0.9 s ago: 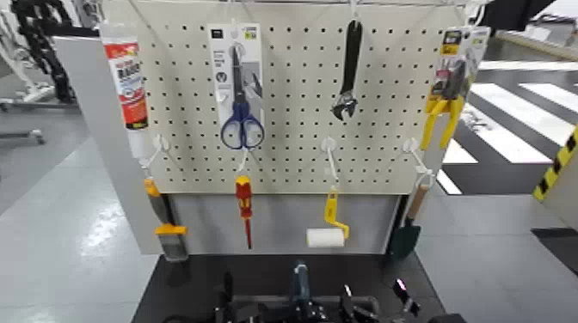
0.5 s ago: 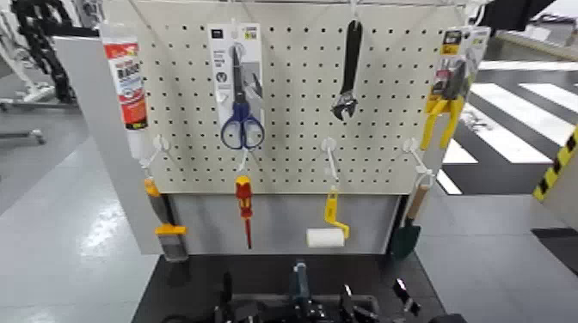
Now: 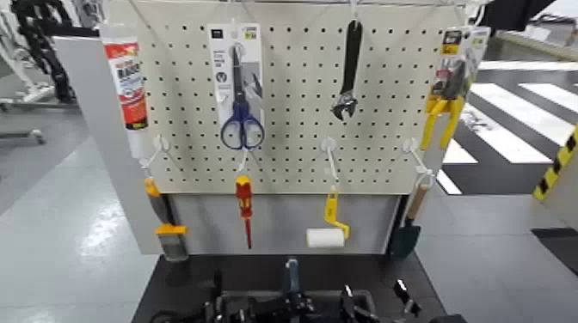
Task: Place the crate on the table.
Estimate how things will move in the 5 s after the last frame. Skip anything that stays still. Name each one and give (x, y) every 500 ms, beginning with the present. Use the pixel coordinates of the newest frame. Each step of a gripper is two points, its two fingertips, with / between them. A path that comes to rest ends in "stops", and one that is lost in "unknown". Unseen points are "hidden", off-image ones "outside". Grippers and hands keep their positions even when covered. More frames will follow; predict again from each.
dark blue crate with handle: (296, 319) (283, 317) (281, 313) (280, 312) stops
robot's left gripper: (316, 306)/(315, 305) (303, 293)/(302, 292) (299, 284)/(298, 283) (298, 283)/(298, 281) (295, 281)/(295, 280) (295, 277)/(295, 276) (296, 279)/(296, 277) (293, 278)/(293, 269) (287, 277)/(286, 256) (278, 270)/(283, 255) (247, 262)/(264, 254)

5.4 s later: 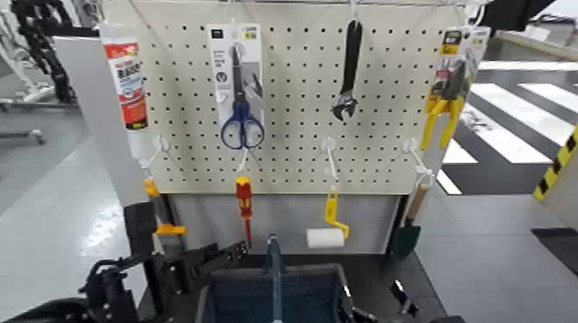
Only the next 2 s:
robot's left gripper: (218, 252)/(244, 248) (189, 251)/(223, 252) (161, 263)/(210, 266) (152, 277)/(209, 282) (147, 284)/(208, 286)

